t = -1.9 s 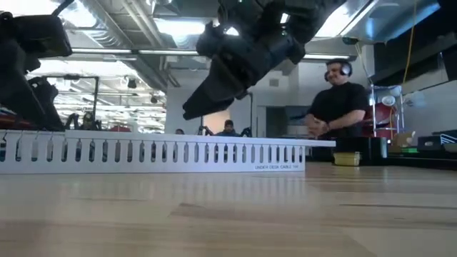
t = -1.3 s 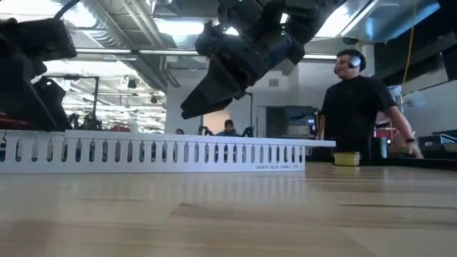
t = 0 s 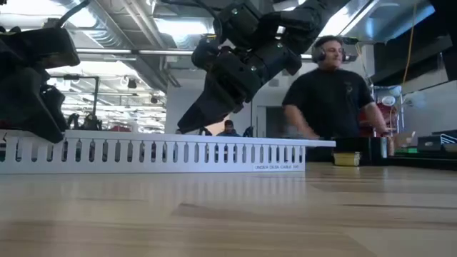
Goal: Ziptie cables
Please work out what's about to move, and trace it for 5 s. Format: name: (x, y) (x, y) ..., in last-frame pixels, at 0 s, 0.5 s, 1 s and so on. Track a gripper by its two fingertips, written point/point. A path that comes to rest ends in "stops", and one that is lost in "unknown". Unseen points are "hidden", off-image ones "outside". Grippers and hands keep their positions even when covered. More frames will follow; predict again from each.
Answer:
white raceway cover: (194, 138) (196, 138) (196, 138) (193, 138) (187, 137) (185, 137) (191, 138) (191, 138) (193, 138) (190, 138) (189, 138)
left gripper: (59, 142)/(68, 133) (61, 142)/(68, 133) (61, 142)/(68, 133) (53, 143)/(63, 133) (45, 146)/(59, 133) (46, 146)/(57, 132) (62, 133)/(67, 123) (70, 118)/(72, 116) (74, 129)/(79, 128) (91, 107)/(95, 104) (84, 112)/(88, 109)
right gripper: (179, 126)/(181, 132) (179, 126)/(181, 133) (186, 143)/(191, 138) (181, 140)/(184, 136) (168, 139)/(172, 135) (154, 143)/(161, 137) (152, 134)/(159, 131) (143, 108)/(151, 115) (118, 98)/(133, 105) (159, 84)/(165, 89) (180, 93)/(181, 101)

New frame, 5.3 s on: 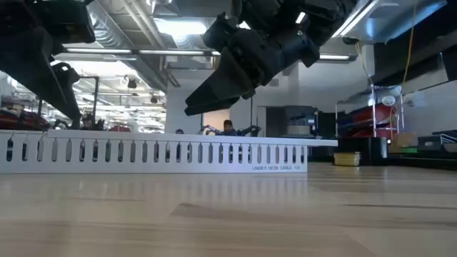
white slotted cable raceway: (146, 153) (145, 154) (144, 154) (144, 154) (142, 155) (141, 155) (140, 156) (135, 149) (127, 139) (130, 149) (132, 154)
white raceway cover: (189, 138) (186, 138) (183, 138) (181, 138) (177, 137) (173, 137) (172, 136) (164, 131) (151, 123) (157, 132) (161, 137)
left gripper: (75, 120)/(80, 118) (59, 125)/(69, 122) (43, 129)/(58, 127) (27, 134)/(47, 131) (24, 131)/(46, 131) (16, 128)/(39, 131) (8, 135)/(34, 130) (3, 125)/(27, 119) (0, 101)/(16, 102) (0, 94)/(16, 103) (0, 106)/(16, 116)
right gripper: (186, 102)/(186, 113) (186, 104)/(187, 114) (185, 106)/(187, 115) (185, 108)/(188, 116) (185, 109)/(188, 116) (184, 116)/(188, 121) (184, 120)/(188, 124) (184, 119)/(188, 124) (184, 119)/(187, 123) (185, 121)/(189, 126) (187, 124)/(191, 128)

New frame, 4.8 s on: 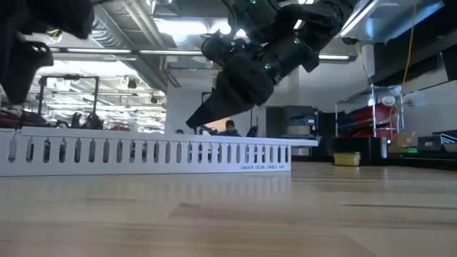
left gripper: (0, 90)/(16, 104) (0, 123)/(14, 128) (0, 125)/(4, 126) (1, 111)/(2, 114) (5, 124)/(11, 122) (10, 137)/(21, 130) (11, 142)/(24, 133) (15, 143)/(27, 133) (18, 142)/(30, 133) stops
right gripper: (186, 123)/(191, 128) (188, 125)/(193, 130) (191, 128)/(194, 132) (190, 127)/(194, 131) (188, 123)/(191, 128) (185, 120)/(189, 125) (180, 112)/(185, 120) (175, 102)/(180, 114) (172, 93)/(179, 109) (163, 91)/(169, 108) (150, 94)/(152, 110)

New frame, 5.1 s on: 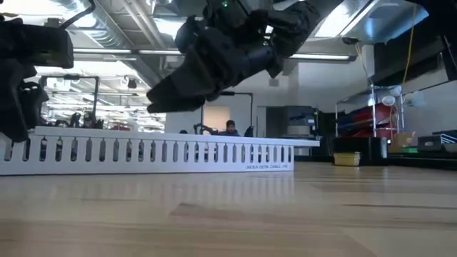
white slotted cable raceway: (139, 153) (139, 153) (139, 153) (139, 153) (136, 149) (134, 146) (121, 153) (129, 154) (135, 153) stops
white raceway cover: (169, 137) (169, 137) (169, 137) (169, 136) (166, 130) (163, 126) (145, 133) (156, 136) (162, 138) stops
left gripper: (21, 141)/(32, 133) (21, 141)/(32, 133) (20, 141)/(32, 132) (20, 141)/(31, 132) (13, 140)/(26, 130) (6, 139)/(21, 129) (0, 141)/(0, 129) (4, 142)/(20, 131) (122, 128)/(124, 128) (67, 133)/(68, 131) (11, 138)/(11, 135)
right gripper: (147, 95)/(149, 110) (145, 109)/(148, 118) (143, 123)/(147, 126) (141, 137)/(146, 134) (137, 132)/(142, 130) (133, 128)/(138, 126) (104, 135)/(109, 131) (111, 151)/(121, 138) (198, 136)/(194, 133) (187, 117)/(184, 123) (176, 97)/(173, 113)

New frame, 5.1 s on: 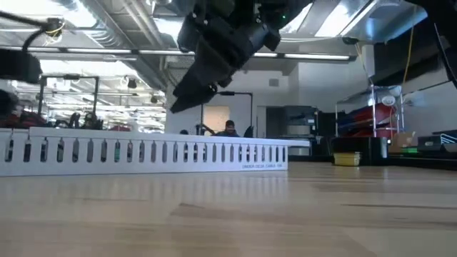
white slotted cable raceway: (134, 153) (165, 153) (179, 153) (179, 153) (179, 153) (179, 153) (179, 153) (167, 153) (149, 153) (136, 153) (135, 153)
white raceway cover: (161, 138) (199, 139) (217, 140) (217, 140) (217, 140) (217, 140) (217, 140) (204, 139) (177, 137) (158, 136) (155, 135)
bundle of blue and white cables: hidden (25, 168) (25, 168) (25, 168) (25, 168) (25, 168) (25, 168) (15, 168) hidden hidden hidden
left gripper: (0, 138)/(0, 136) (31, 145)/(41, 140) (64, 138)/(74, 136) (88, 139)/(97, 133) (95, 145)/(102, 133) (94, 146)/(101, 133) (94, 146)/(101, 133) (79, 148)/(87, 133) (56, 153)/(67, 134) (33, 157)/(49, 134) (33, 159)/(48, 134)
right gripper: (174, 94)/(171, 111) (192, 119)/(195, 121) (207, 109)/(209, 112) (207, 116)/(210, 118) (198, 119)/(204, 120) (200, 133)/(200, 127) (204, 143)/(199, 134) (191, 142)/(190, 134) (158, 140)/(162, 135) (131, 138)/(137, 134) (125, 137)/(131, 133)

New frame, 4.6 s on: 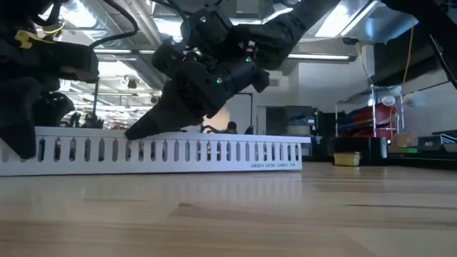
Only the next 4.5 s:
white slotted cable raceway: (134, 153) (136, 153) (151, 154) (151, 154) (151, 154) (151, 154) (151, 154) (151, 154) (150, 154) (144, 154)
white raceway cover: (154, 136) (155, 135) (171, 137) (171, 137) (171, 137) (171, 137) (171, 137) (172, 137) (170, 137) (163, 137)
left gripper: (29, 158)/(46, 134) (34, 159)/(49, 134) (64, 155)/(77, 134) (21, 116)/(43, 131) (0, 138)/(19, 136) (2, 140)/(23, 135) (4, 141)/(26, 135) (6, 141)/(26, 135) (5, 141)/(25, 135) (0, 141)/(21, 135)
right gripper: (126, 138)/(132, 133) (125, 136)/(131, 133) (121, 129)/(126, 133) (164, 117)/(167, 119) (166, 126)/(164, 133) (166, 111)/(165, 122) (166, 97)/(166, 111) (181, 134)/(186, 134) (178, 135)/(183, 135) (171, 138)/(177, 138)

